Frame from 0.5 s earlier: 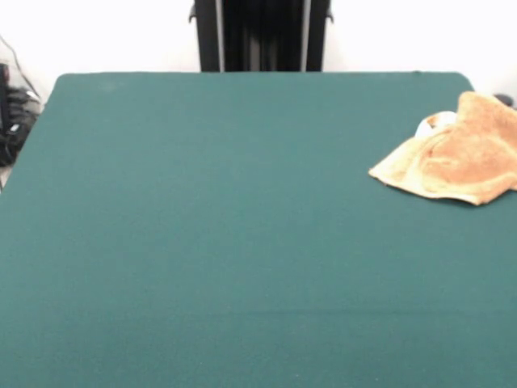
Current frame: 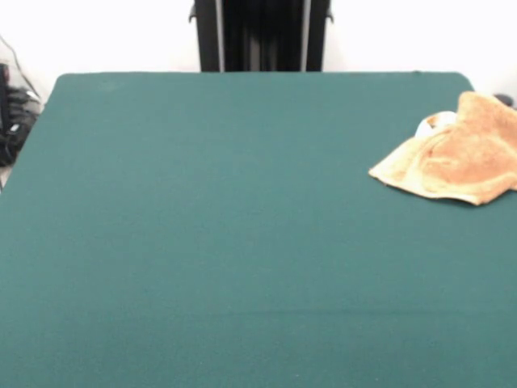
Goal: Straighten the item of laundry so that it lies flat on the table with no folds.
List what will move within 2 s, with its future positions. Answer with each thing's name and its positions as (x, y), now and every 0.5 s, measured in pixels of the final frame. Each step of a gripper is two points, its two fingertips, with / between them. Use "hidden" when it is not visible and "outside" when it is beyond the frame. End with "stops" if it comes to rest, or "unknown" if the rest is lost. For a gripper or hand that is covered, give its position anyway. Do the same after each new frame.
left gripper: outside outside outside (66, 17)/(91, 22) (82, 23)/(103, 27)

